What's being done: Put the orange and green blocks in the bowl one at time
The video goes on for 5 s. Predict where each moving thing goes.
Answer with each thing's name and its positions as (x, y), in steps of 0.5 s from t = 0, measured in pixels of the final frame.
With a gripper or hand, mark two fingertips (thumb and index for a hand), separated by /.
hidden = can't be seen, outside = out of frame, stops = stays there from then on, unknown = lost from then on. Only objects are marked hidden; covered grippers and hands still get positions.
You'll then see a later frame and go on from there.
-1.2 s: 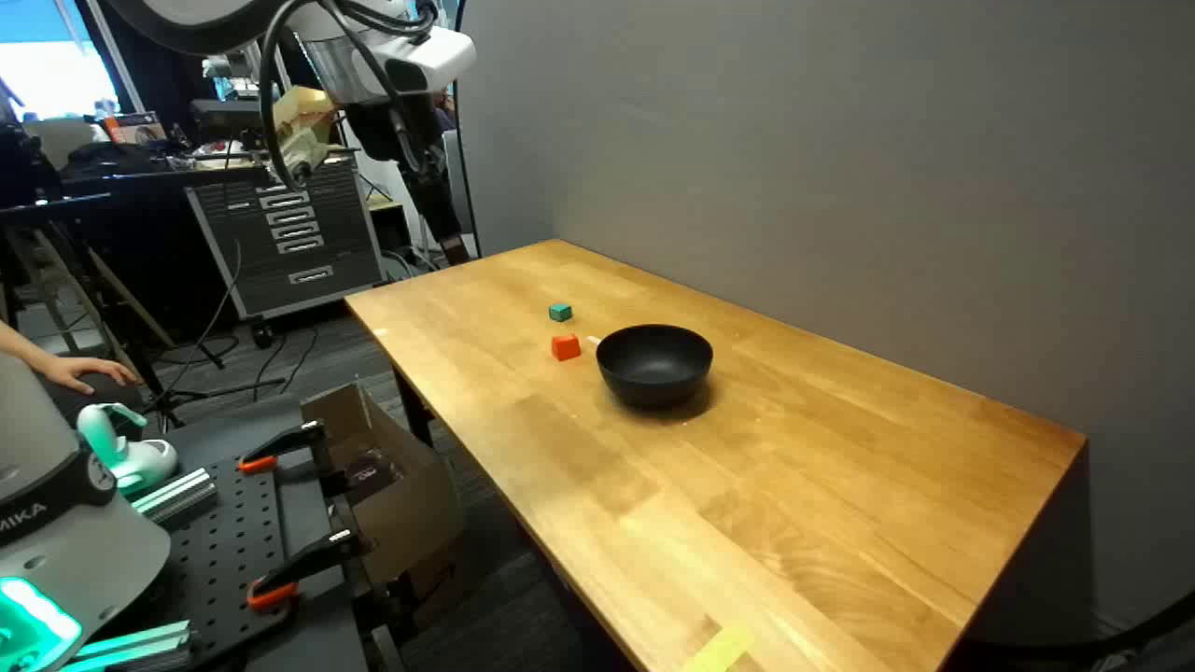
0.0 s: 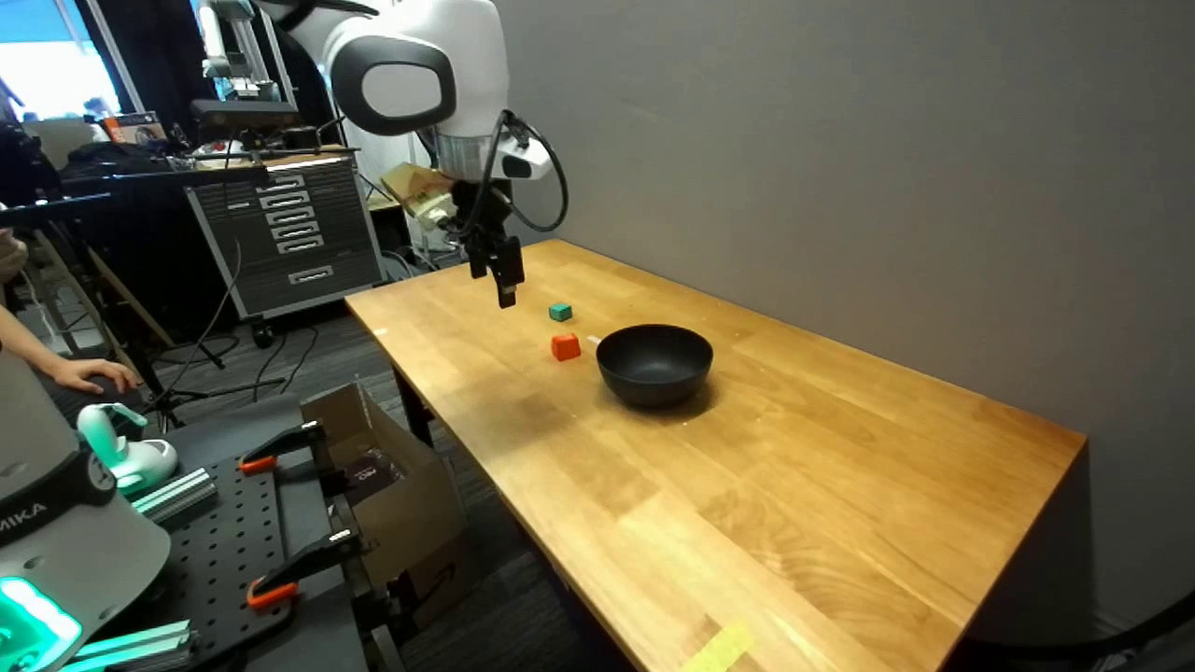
orange block: (566, 347) (567, 347) (567, 343) (565, 339) (564, 342) (566, 344) (605, 358) (644, 371) (670, 382) (660, 386) (659, 386)
human hand on the left: (11, 231)/(26, 248) (51, 230)/(62, 251) (63, 227)/(74, 247) (43, 230)/(55, 247) (31, 239)/(44, 257) (21, 245)/(34, 261) outside outside outside (26, 196)/(41, 224) (62, 203)/(80, 222)
gripper: (506, 304)/(479, 278) (565, 347)/(535, 324) (589, 359)/(561, 336) (589, 344)/(563, 321) (582, 346)/(557, 323) (573, 356)/(558, 342) (583, 332)/(570, 323) (622, 308)/(609, 302) (630, 314)/(606, 301) (582, 302)/(558, 284) (569, 319)/(542, 301)

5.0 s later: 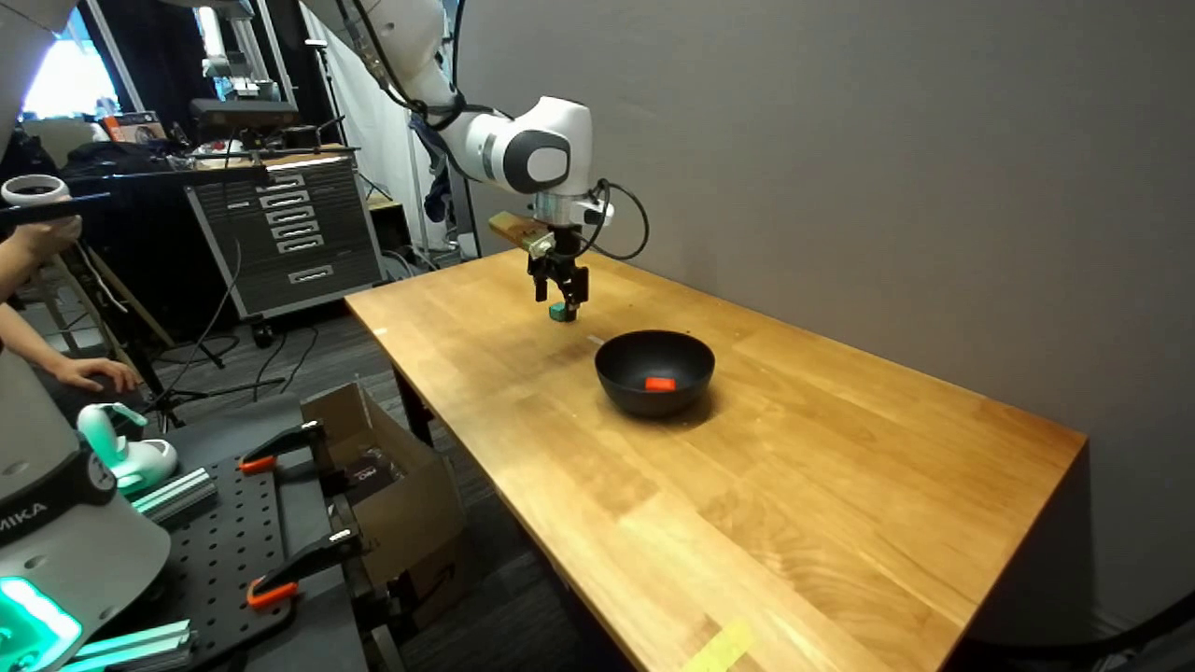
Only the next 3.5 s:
green block: (560, 312) (560, 312) (559, 312) (565, 313) (590, 310) (621, 314) (634, 347) (638, 373)
human hand on the left: (62, 203)/(80, 222) (77, 184)/(89, 213) (72, 188)/(85, 212) (69, 190)/(82, 211) outside outside outside outside
gripper: (569, 319)/(542, 301) (568, 332)/(539, 315) (567, 324)/(538, 309) (565, 319)/(550, 313) (599, 317)/(586, 313) (629, 320)/(617, 317) (639, 337)/(624, 330) (572, 310)/(545, 289)

